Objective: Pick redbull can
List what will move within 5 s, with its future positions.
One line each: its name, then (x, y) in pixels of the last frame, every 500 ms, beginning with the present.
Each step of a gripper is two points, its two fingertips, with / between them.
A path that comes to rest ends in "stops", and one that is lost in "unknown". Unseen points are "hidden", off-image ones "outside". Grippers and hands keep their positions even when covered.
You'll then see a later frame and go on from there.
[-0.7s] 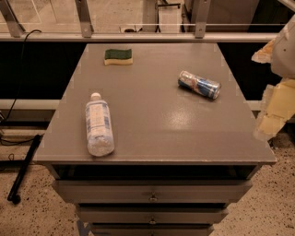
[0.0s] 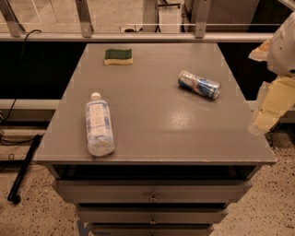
Red Bull can: (200, 85) (200, 85) (200, 85) (200, 85) (200, 85) (200, 85) (201, 81) (203, 74) (205, 66) (206, 62) (208, 63)
robot gripper: (255, 131)/(255, 115) (230, 108)/(230, 95) (208, 94)/(210, 84) (195, 94)/(198, 83) (185, 94)/(190, 81) (184, 91)/(189, 78) (185, 85)/(190, 73) (187, 76)/(192, 64) (189, 65)/(194, 53) (191, 60)/(196, 47) (196, 60)/(200, 47)

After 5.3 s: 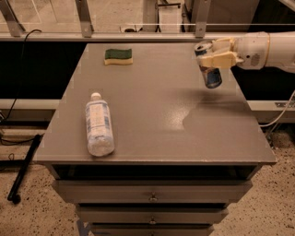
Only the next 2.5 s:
Red Bull can: (208, 65) (207, 67) (206, 71) (206, 74) (207, 76) (208, 77)
robot gripper: (199, 61)/(203, 47) (199, 63)/(205, 50) (200, 65)/(206, 53) (201, 68)/(206, 56) (202, 70)/(208, 58) (203, 73)/(209, 60)

